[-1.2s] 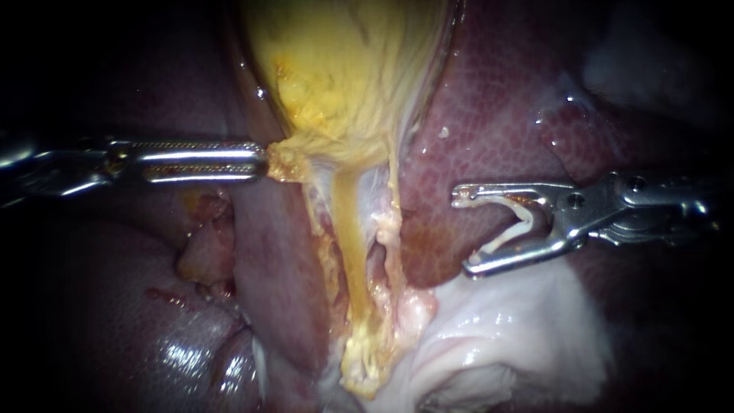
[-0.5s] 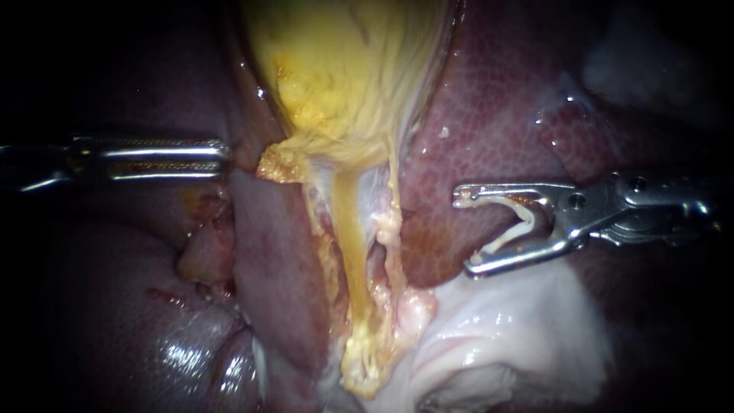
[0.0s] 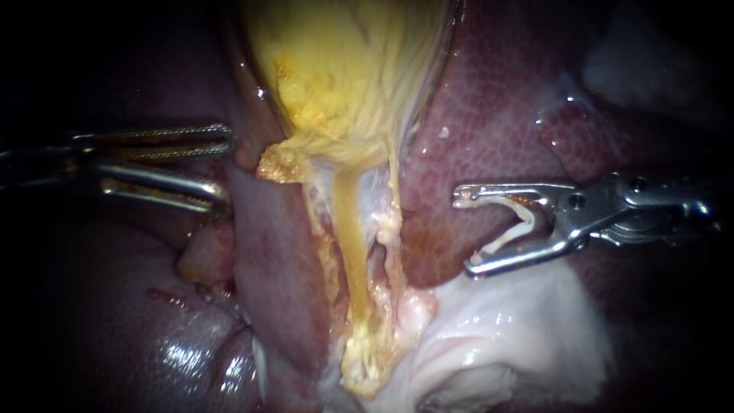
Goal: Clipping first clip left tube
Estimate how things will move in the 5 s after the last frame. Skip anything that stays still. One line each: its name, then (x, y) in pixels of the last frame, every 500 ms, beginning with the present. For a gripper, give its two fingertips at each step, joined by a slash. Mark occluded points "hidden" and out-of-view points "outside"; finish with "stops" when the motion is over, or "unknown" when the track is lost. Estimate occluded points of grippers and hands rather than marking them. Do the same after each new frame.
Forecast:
white surgical clip: (505, 224) (504, 224) (503, 224) (501, 225) (500, 225) (488, 232) (469, 243) (450, 255) (385, 279) (369, 292) (353, 320)
yellow gallbladder with ducts: (346, 112) (348, 112) (351, 111) (352, 111) (352, 112) (347, 112) (338, 110) (329, 109) (333, 110) stops
left gripper: (234, 138)/(225, 203) (261, 137)/(256, 203) (288, 136)/(287, 203) (295, 134)/(298, 202) (309, 153)/(310, 187) (297, 159)/(297, 177) (267, 153)/(267, 172) (236, 148)/(236, 166) (244, 155)/(244, 173) (250, 156)/(250, 174) (263, 147)/(262, 166)
right gripper: (455, 195)/(467, 271) (454, 194)/(465, 270) (452, 194)/(464, 269) (452, 196)/(463, 270) (450, 195)/(462, 271) (439, 202)/(450, 278) (421, 215)/(432, 289) (404, 227)/(414, 301) (345, 256)/(351, 320) (337, 268)/(337, 334) (320, 297)/(326, 364)

